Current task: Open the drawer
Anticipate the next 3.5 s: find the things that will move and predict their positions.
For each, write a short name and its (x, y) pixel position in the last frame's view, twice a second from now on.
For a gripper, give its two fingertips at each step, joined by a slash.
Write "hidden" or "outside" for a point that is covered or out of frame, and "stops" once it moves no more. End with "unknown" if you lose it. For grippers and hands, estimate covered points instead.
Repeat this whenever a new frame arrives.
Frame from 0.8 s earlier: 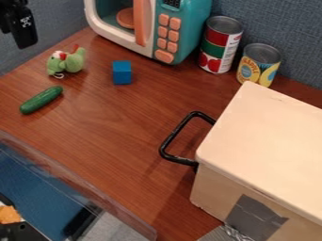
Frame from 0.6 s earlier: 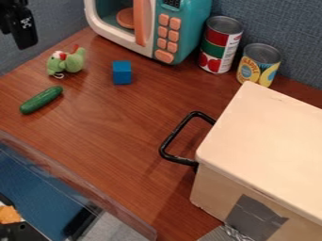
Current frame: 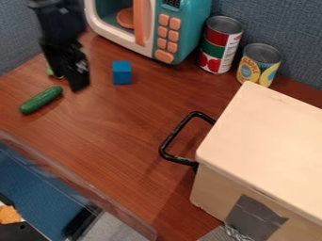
wooden drawer with red front and black handle: (256, 173) (256, 173) (256, 173) (256, 173) (256, 173) (230, 157) (197, 136) (183, 127)
black robot gripper: (81, 89)/(59, 75) (126, 108)/(102, 94) (169, 118)/(142, 104) (184, 134)/(156, 118) (178, 155)/(158, 146) (155, 136)/(143, 130) (127, 111)/(117, 106) (115, 104)/(95, 91)

